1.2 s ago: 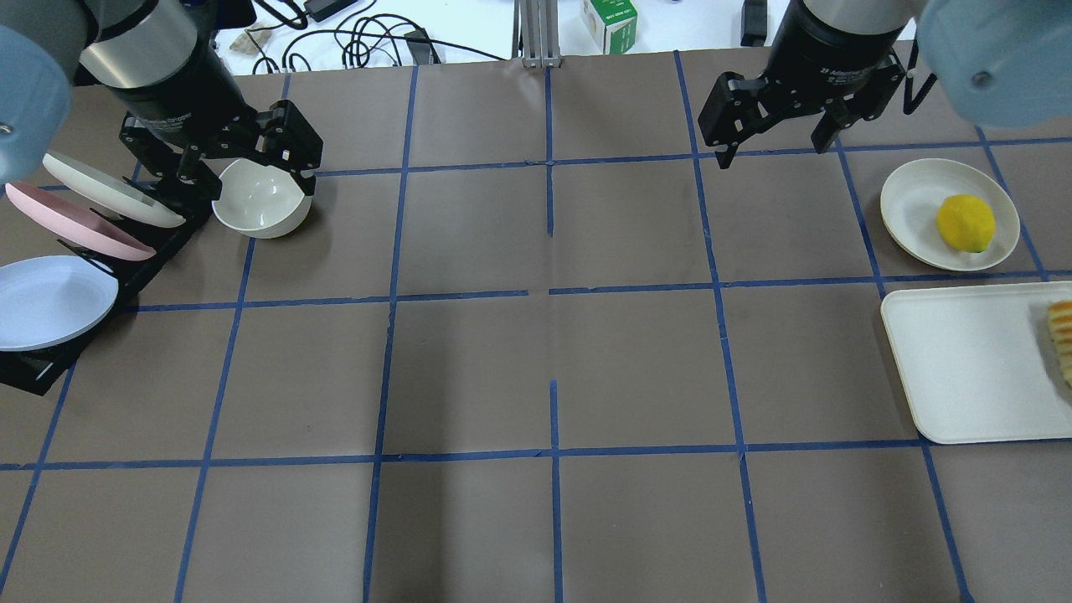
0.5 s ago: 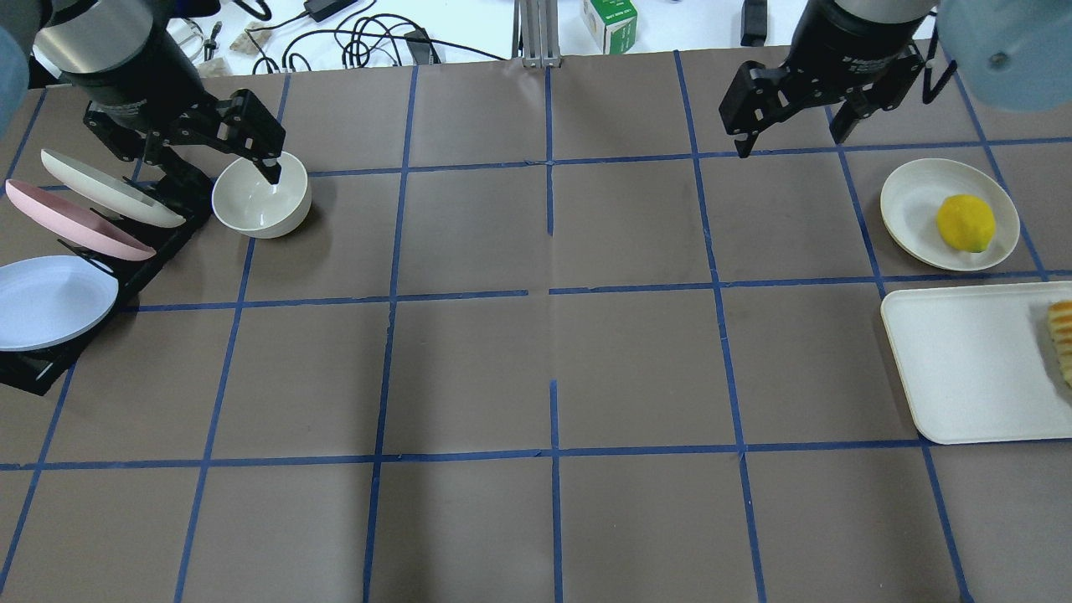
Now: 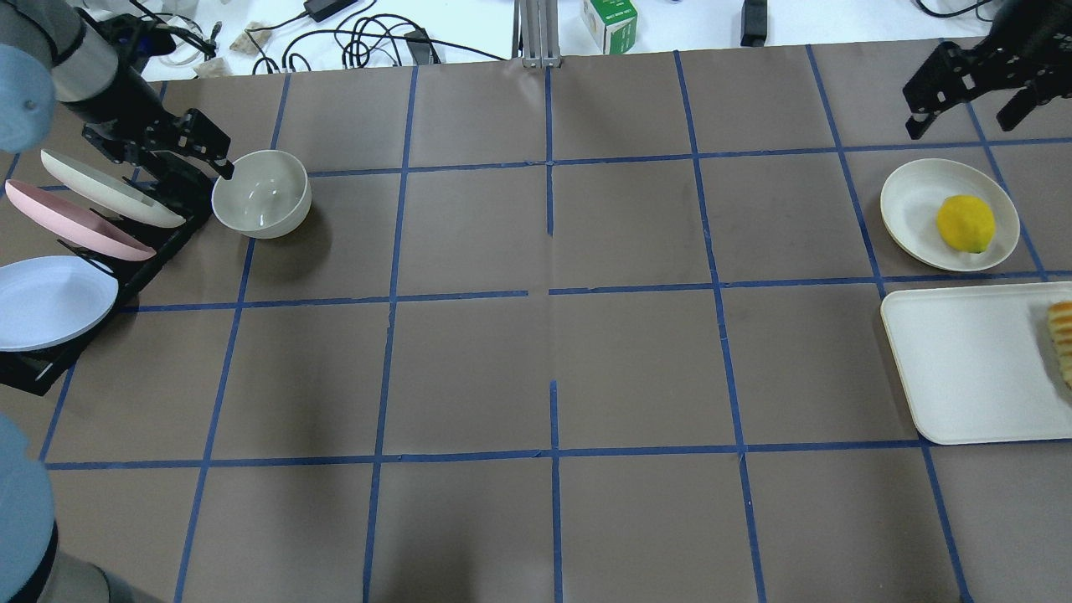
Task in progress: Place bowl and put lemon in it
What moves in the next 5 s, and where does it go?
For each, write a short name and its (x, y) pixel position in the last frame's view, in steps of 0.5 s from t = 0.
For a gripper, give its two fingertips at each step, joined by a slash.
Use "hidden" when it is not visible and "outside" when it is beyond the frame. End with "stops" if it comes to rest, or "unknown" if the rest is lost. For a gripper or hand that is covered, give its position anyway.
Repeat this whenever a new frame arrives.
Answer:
white bowl: (261, 194) (261, 194) (261, 194) (262, 194) (266, 192) (296, 178) (408, 175) (495, 197) (516, 221) (536, 245) (548, 258)
yellow lemon: (965, 223) (965, 223) (965, 223) (965, 223) (965, 223) (974, 220) (1013, 199) (1005, 177) (923, 166) (842, 154) (706, 164)
robot's left gripper: (170, 177)/(229, 174) (197, 183)/(248, 185) (207, 198)/(256, 200) (215, 207)/(260, 206) (238, 207)/(242, 207) (249, 188)/(249, 188) (384, 184)/(384, 184) (483, 238)/(483, 238) (505, 271)/(505, 271) (451, 229)/(498, 223) (305, 189)/(371, 184)
robot's right gripper: (912, 132)/(997, 124) (979, 148)/(1048, 131) (964, 174)/(1024, 159) (943, 198)/(997, 186) (930, 224)/(981, 214) (941, 228)/(976, 221) (975, 203)/(1013, 195) (1045, 166)/outside (1030, 153)/outside (847, 148)/(899, 141) (664, 167)/(714, 161)

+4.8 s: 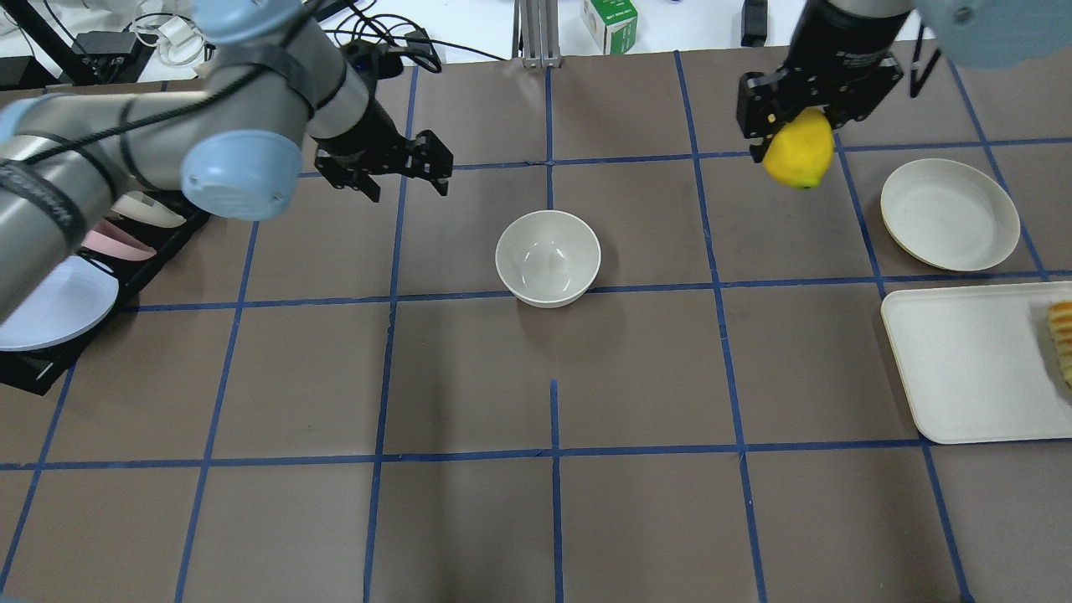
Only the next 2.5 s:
yellow lemon: (797, 147) (617, 186) (557, 232) (550, 260) stops
robot's left gripper: (377, 197)/(438, 190) (236, 192)/(312, 190) (242, 189)/(324, 191) (223, 189)/(306, 190) (216, 191)/(300, 192) (217, 195)/(301, 196)
robot's right gripper: (749, 157)/(800, 150) (580, 190)/(626, 184) (533, 233)/(573, 230) (530, 262)/(567, 259) (523, 251)/(578, 248) (581, 192)/(661, 191)

